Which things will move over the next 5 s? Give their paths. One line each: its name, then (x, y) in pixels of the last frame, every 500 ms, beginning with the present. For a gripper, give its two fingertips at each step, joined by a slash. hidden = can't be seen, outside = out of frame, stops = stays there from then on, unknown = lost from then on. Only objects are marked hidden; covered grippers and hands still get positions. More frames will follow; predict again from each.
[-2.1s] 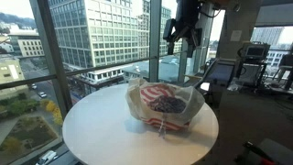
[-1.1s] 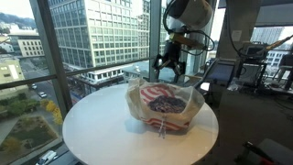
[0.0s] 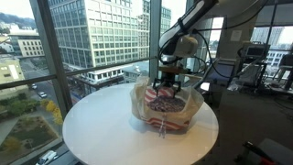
purple patterned cloth: (167, 106) (165, 107) (165, 107) (164, 108) (164, 106) (166, 97) (169, 81) (175, 58) (195, 42) (201, 39) (197, 45)
gripper: (173, 99)/(158, 97) (179, 104)/(164, 104) (178, 105)/(164, 107) (173, 106)/(167, 107) (170, 105)/(170, 105) (171, 89)/(171, 89) (173, 56)/(172, 56) (184, 6)/(183, 5) outside outside (198, 6)/(197, 5)

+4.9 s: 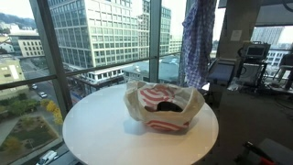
purple patterned cloth: (199, 42) (193, 55) (193, 78) (199, 109) (201, 115) stops
gripper: outside (196, 18)/(195, 18) (200, 22)/(198, 22) (202, 18)/(192, 18) (190, 23)/(172, 24) (179, 52)/(161, 52) (171, 78)/(155, 76) (175, 96)/(158, 94) (175, 96)/(159, 95) (172, 96)/(155, 95) (163, 100)/(145, 97)

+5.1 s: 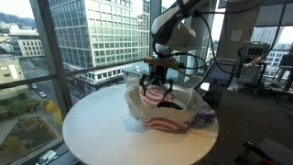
black bowl: (169, 110) (169, 110) (169, 110) (169, 110) (170, 110) (168, 109) (161, 107) (157, 108) (165, 96) (173, 80) (174, 65)
white and red plastic bag: (164, 107) (164, 107) (165, 107) (166, 106) (165, 107) (162, 105) (156, 106) (160, 109) (160, 112) stops
gripper: (163, 100)/(146, 96) (168, 105)/(153, 100) (167, 109)/(153, 105) (169, 110)/(156, 108) (165, 113)/(159, 112) (166, 112)/(165, 112) (155, 108)/(154, 108) (143, 106)/(142, 105) (149, 97)/(147, 97) (156, 75)/(154, 75) (160, 62)/(159, 62)

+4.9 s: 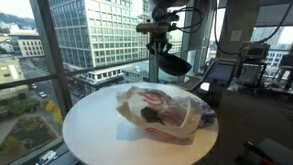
black bowl: (174, 65) (170, 68) (168, 77) (170, 85) (172, 91) (172, 94) stops
gripper: (160, 63)/(159, 63) (159, 66)/(158, 66) (158, 76)/(157, 75) (162, 83)/(162, 83) (165, 92)/(164, 92) (166, 90)/(159, 89) (155, 81)/(145, 80) (145, 71)/(134, 71) (146, 63)/(132, 67) (140, 61)/(126, 67) (140, 63)/(126, 70)

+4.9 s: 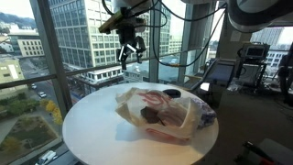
gripper: (140, 64)/(126, 70) (138, 62)/(123, 67) (143, 59)/(129, 62) (163, 80)/(150, 83) (181, 101)/(166, 102) (174, 112)/(159, 109) (171, 113)/(155, 111) (165, 111)/(149, 112) (160, 114)/(146, 116) (161, 115)/(146, 118) (163, 111)/(150, 118)

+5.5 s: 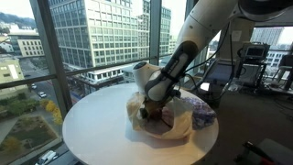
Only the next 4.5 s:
dark faceted block: (155, 115) (157, 114) (160, 112) (169, 98) (169, 86) (170, 82) (172, 87) (174, 84) (176, 90) (178, 95)
gripper: (161, 113)/(149, 120) (157, 116)/(151, 120) (163, 117)/(161, 118) (177, 103)/(175, 104) (177, 80)/(175, 80) (172, 89)/(171, 89) (173, 91)/(172, 91) (176, 87)/(175, 87) (179, 91)/(179, 90) (181, 94)/(181, 91)

